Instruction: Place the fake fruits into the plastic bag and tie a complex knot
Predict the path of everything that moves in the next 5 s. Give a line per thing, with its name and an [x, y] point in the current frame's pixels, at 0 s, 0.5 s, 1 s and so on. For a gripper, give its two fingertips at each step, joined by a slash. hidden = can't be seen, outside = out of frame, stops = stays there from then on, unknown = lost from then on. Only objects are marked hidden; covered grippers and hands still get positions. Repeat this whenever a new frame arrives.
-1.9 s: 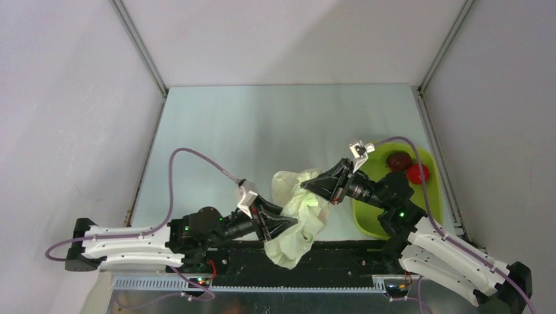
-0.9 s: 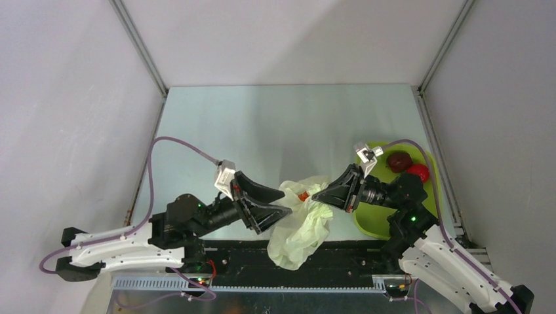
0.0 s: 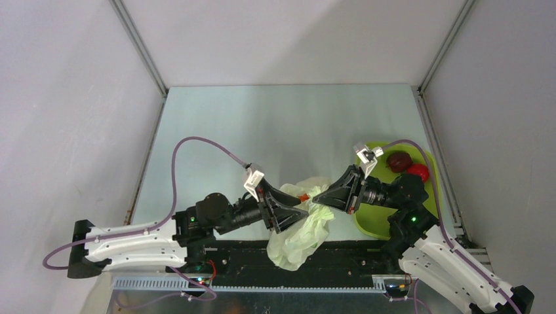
robot's left gripper: [300, 199]/[308, 211] [314, 215]/[315, 216] [314, 216]/[318, 226] [308, 200]/[314, 212] [318, 201]/[323, 212] [317, 202]/[318, 210] [310, 203]/[311, 206] [309, 203]/[309, 204] stops
robot's right gripper: [313, 197]/[313, 197] [313, 197]/[313, 197] [314, 199]/[314, 199] [314, 200]/[314, 200] [312, 203]/[312, 203] [311, 202]/[311, 202] [311, 202]/[311, 202] [311, 203]/[311, 203] [311, 203]/[311, 203] [311, 203]/[311, 203] [320, 212]/[317, 200]

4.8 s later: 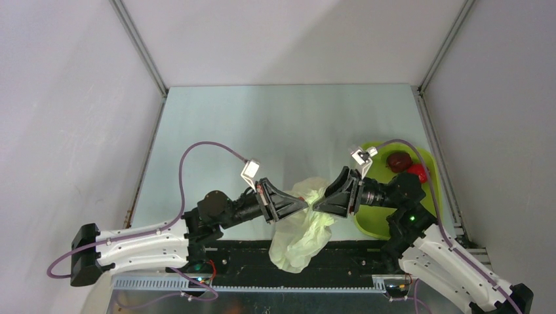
robot's left gripper: [307, 203]/[307, 203] [307, 204]/[307, 204] [306, 204]/[306, 204] [306, 205]/[306, 205] [306, 205]/[306, 205] [296, 200]/[296, 200] [280, 193]/[280, 193] [259, 184]/[259, 184] [276, 194]/[285, 200] [287, 208]/[295, 213] [294, 209]/[298, 211]
robot's right gripper: [313, 206]/[312, 200] [326, 219]/[324, 206] [333, 223]/[332, 215] [327, 229]/[327, 224] [321, 228]/[322, 222] [319, 221]/[319, 221] [327, 217]/[327, 217] stops

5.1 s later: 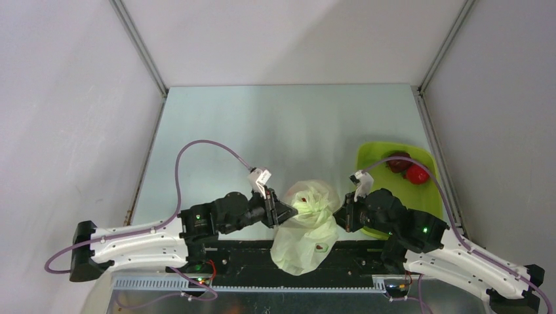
pale green plastic bag: [305, 227] [302, 226] [301, 219] [301, 221] [301, 221] [301, 205] [309, 201] stops
robot's left gripper: [294, 209]/[297, 210] [284, 204]/[284, 204] [268, 190]/[268, 190] [268, 199]/[268, 199] [269, 198]/[273, 200] [268, 182]/[268, 182] [251, 189]/[251, 189] [259, 191]/[264, 192] [258, 189]/[273, 196] [269, 195]/[280, 201] [279, 195]/[280, 196]
robot's right gripper: [330, 217]/[330, 217] [333, 212]/[333, 212] [335, 197]/[335, 197] [334, 202]/[334, 202] [330, 203]/[330, 203] [337, 180]/[337, 180] [359, 173]/[359, 173] [344, 167]/[364, 175] [334, 173]/[351, 186] [333, 175]/[348, 189] [336, 171]/[344, 179]

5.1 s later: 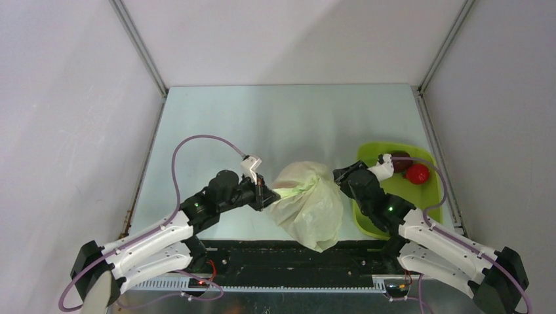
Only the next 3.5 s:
pale green plastic bag: [308, 205] [309, 188] [313, 185] stops
robot's left gripper: [279, 196]/[279, 196] [268, 177]/[268, 177] [253, 189]/[253, 189] [255, 173]/[272, 179] [229, 166]/[251, 167] [183, 154]/[211, 153] [162, 162]/[191, 157] [160, 163]/[189, 156]
robot's right gripper: [336, 171]/[342, 177] [332, 152]/[332, 152] [341, 158]/[341, 158] [321, 147]/[341, 153] [346, 146]/[370, 153] [382, 146]/[410, 151] [395, 151]/[426, 155] [394, 152]/[426, 155]

